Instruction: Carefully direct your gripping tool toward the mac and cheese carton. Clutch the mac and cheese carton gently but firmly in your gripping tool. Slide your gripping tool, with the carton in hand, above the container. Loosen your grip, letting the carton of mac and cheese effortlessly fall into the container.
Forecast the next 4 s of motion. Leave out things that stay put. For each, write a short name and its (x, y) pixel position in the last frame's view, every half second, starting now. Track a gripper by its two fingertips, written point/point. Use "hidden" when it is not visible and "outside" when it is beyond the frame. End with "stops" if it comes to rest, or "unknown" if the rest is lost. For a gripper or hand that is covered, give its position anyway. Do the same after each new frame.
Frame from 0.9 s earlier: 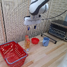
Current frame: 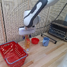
yellow mac and cheese carton: (27, 43) (26, 43) (25, 43) (26, 38) (27, 33) (22, 32) (17, 32) (13, 38) (12, 48)
gripper: (31, 37)/(25, 38) (29, 40)/(24, 41) (27, 40)/(24, 41) (27, 38)/(25, 38) (28, 30)/(26, 30) (23, 25)/(21, 25) (17, 24)/(14, 25) (12, 33)/(10, 34) (12, 44)/(9, 45)

